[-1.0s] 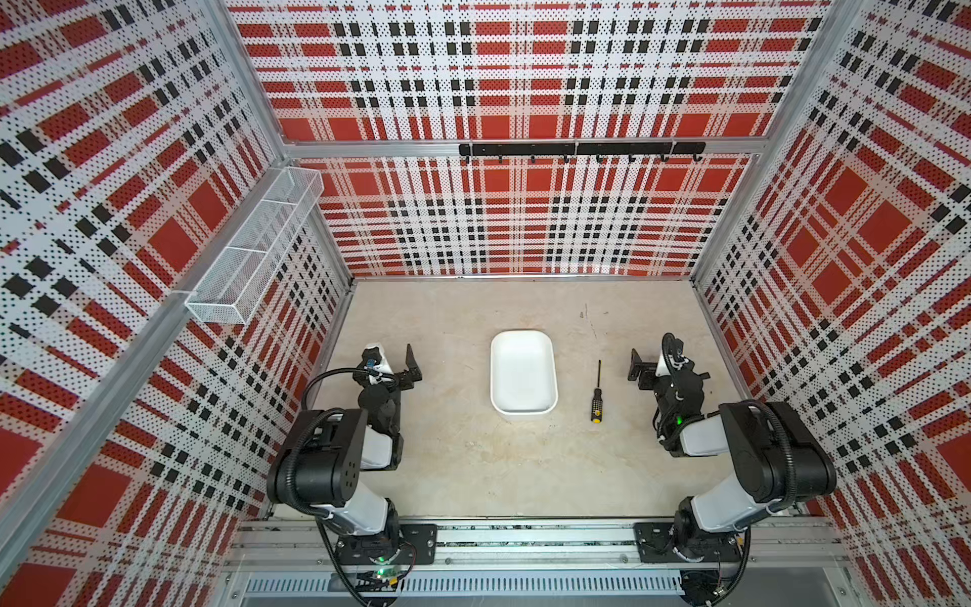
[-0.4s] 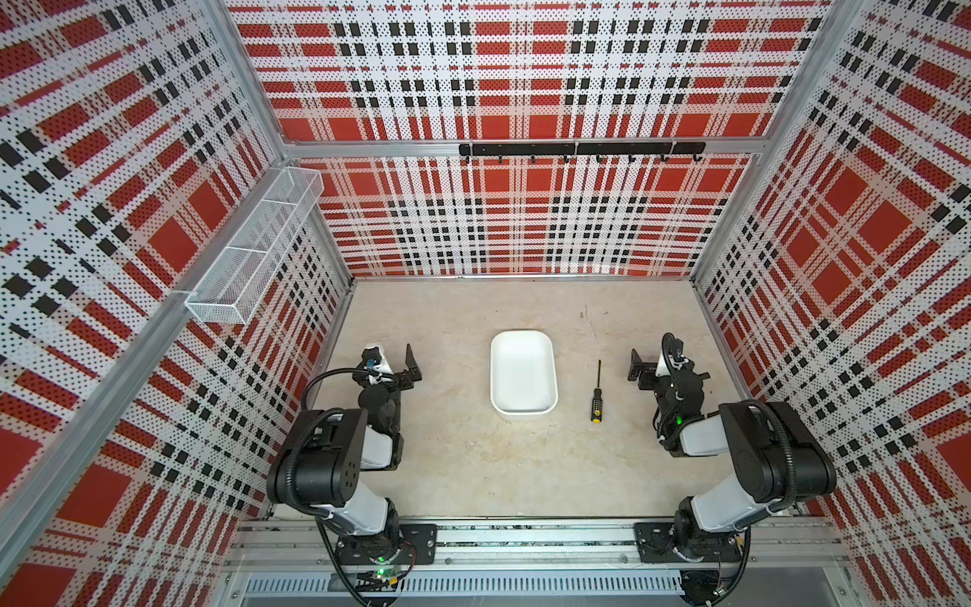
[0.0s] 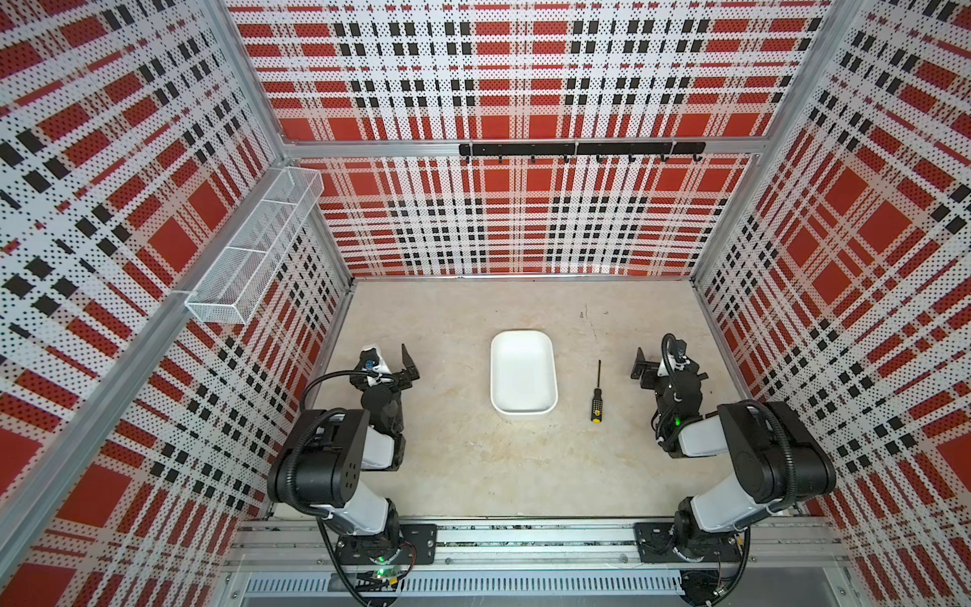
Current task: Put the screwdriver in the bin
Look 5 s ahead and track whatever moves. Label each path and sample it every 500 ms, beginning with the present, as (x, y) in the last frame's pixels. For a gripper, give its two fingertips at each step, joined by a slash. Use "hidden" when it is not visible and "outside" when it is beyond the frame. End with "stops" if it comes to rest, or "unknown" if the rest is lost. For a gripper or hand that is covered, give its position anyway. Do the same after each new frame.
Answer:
black and yellow screwdriver: (598, 395) (598, 395) (598, 395) (598, 395) (598, 395) (598, 394) (592, 384) (572, 352) (532, 352) (531, 363) (529, 369)
left gripper: (373, 346)/(404, 343) (378, 325)/(410, 323) (412, 328)/(441, 323) (440, 346)/(463, 342) stops
right gripper: (639, 346)/(669, 348) (646, 325)/(676, 326) (617, 346)/(642, 348) (581, 393)/(605, 394) (583, 407)/(605, 408) (590, 408)/(601, 408) (586, 398)/(596, 398) (570, 367)/(580, 367) (531, 366)/(542, 366) (526, 376)/(537, 376) (523, 381)/(534, 381)

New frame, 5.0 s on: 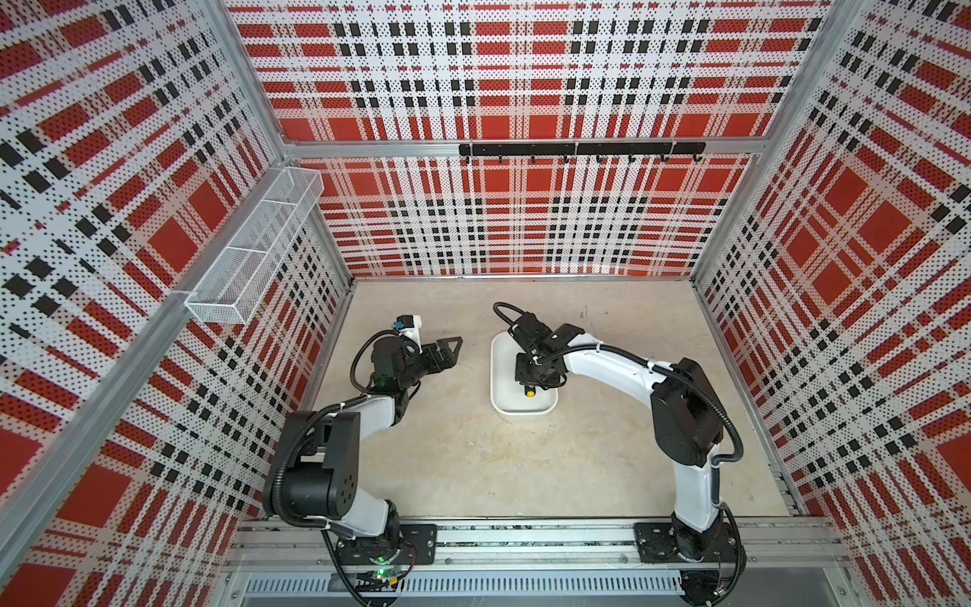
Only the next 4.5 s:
left gripper: (439, 340)/(461, 337) (439, 340)/(461, 337) (439, 342)/(463, 340) (438, 344)/(462, 342) (424, 336)/(450, 332) (390, 326)/(418, 323) (366, 341)/(399, 338) (373, 350)/(406, 348) stops
right gripper: (523, 381)/(534, 381) (522, 386)/(533, 386) (519, 388)/(534, 388) (516, 387)/(536, 387) (529, 370)/(552, 370) (607, 360)/(630, 361) (637, 358)/(665, 360) (641, 346)/(670, 348) stops

